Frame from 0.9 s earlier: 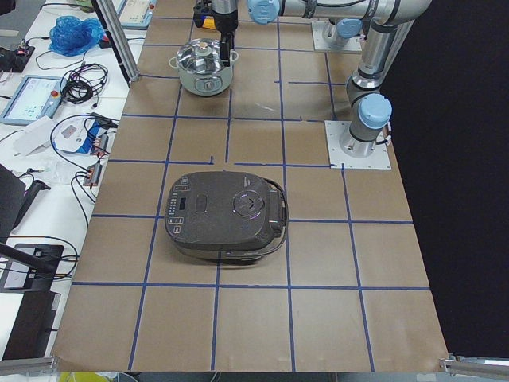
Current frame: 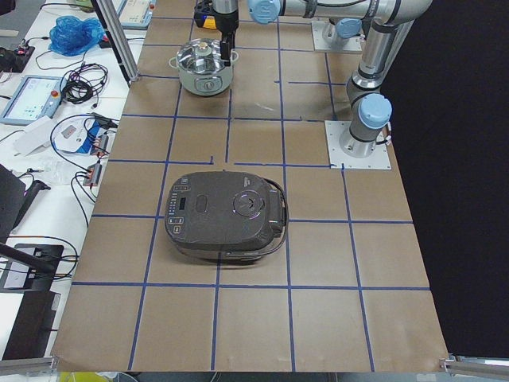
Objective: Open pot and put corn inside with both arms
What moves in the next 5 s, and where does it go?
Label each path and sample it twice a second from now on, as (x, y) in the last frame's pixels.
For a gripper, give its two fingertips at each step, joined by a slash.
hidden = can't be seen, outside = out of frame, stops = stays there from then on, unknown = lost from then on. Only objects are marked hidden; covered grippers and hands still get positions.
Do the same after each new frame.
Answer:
glass pot lid: (204, 55) (204, 55) (204, 55) (204, 55) (204, 55) (204, 55) (203, 54) (202, 53) (200, 63) (195, 80) (193, 102)
left gripper: (227, 66)/(227, 60) (214, 55)/(214, 50) (204, 48)/(204, 43) (202, 47)/(202, 42) (202, 49)/(202, 44) (202, 50)/(202, 46) (202, 49)/(202, 45) (201, 48)/(201, 44) (198, 57)/(198, 54) (195, 76)/(195, 72) (193, 98)/(193, 94)

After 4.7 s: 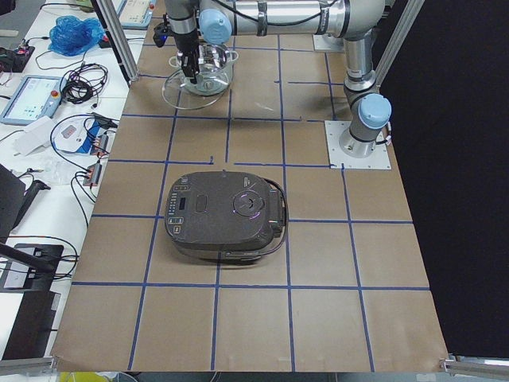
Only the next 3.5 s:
glass pot lid: (193, 88) (193, 112) (192, 131) (192, 136) stops
left gripper: (193, 84)/(193, 80) (192, 110)/(192, 105) (191, 129)/(192, 125) (190, 134)/(191, 129) (192, 127)/(193, 122) (199, 109)/(200, 104) (211, 88)/(211, 82) (221, 69)/(221, 64)
right gripper: outside outside (201, 65)/(201, 61) (201, 58)/(201, 53) (207, 33)/(207, 28) (213, 12)/(213, 7) outside outside

